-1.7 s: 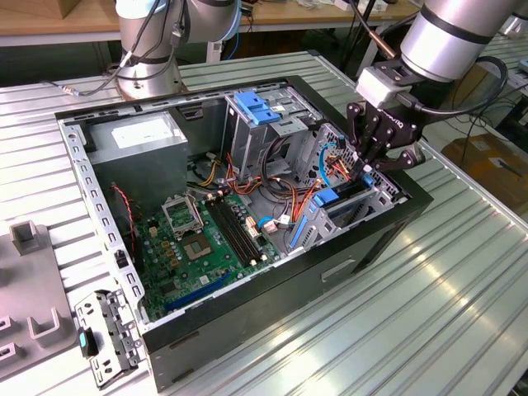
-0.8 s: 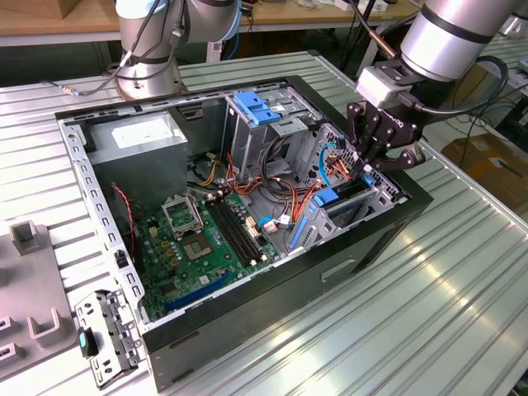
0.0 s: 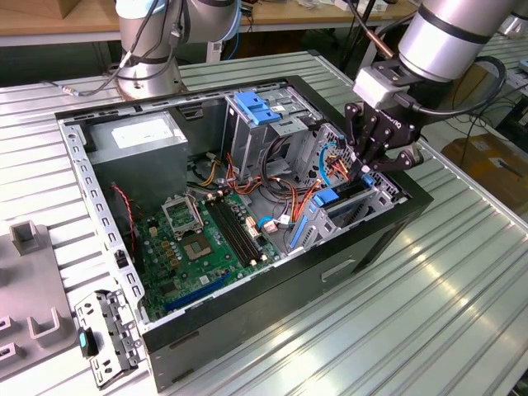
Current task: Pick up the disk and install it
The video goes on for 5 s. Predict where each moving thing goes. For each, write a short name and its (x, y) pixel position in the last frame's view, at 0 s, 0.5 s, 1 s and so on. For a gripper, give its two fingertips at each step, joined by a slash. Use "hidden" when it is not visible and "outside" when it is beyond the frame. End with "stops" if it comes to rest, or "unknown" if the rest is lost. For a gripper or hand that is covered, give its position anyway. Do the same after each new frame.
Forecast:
gripper: (356, 174)/(356, 175) (361, 165)/(361, 165) (366, 156)/(367, 156) (370, 148)/(371, 148) (375, 137)/(375, 137) (374, 132)/(375, 132) (366, 125)/(366, 125) (356, 116)/(356, 116) (351, 112)/(351, 112) (350, 115)/(350, 115) (348, 120)/(348, 120)

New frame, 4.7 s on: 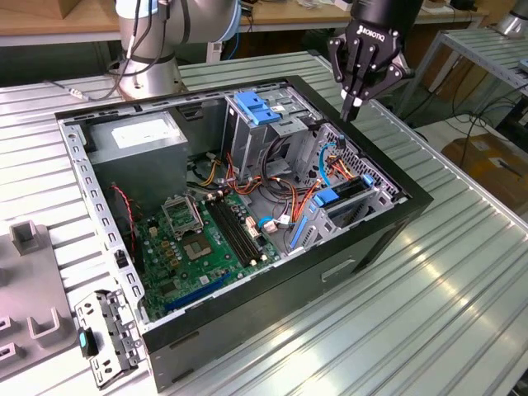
gripper: (349, 117)/(349, 117) (347, 122)/(347, 122) (346, 124)/(347, 124) (346, 124)/(347, 124) (346, 124)/(347, 125) (347, 128)/(347, 128) (345, 132)/(346, 132) (344, 135)/(344, 135) (342, 137)/(342, 138) (342, 138)/(342, 138) (337, 135)/(347, 141)

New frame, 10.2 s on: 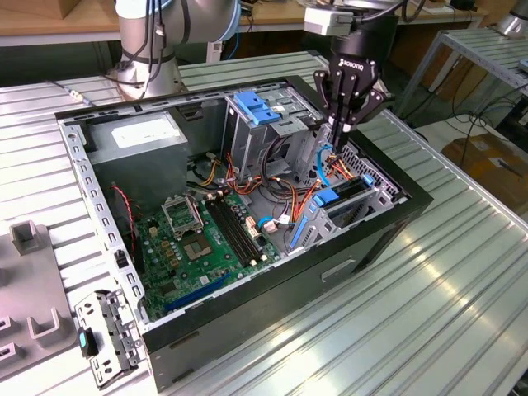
gripper: (339, 142)/(343, 144) (340, 145)/(344, 147) (338, 144)/(345, 148) (338, 145)/(345, 149) (340, 147)/(343, 149) (339, 148)/(342, 150) (338, 149)/(342, 151) (339, 152)/(341, 153) (338, 156)/(341, 157) (338, 158)/(341, 160) (341, 162)/(344, 164)

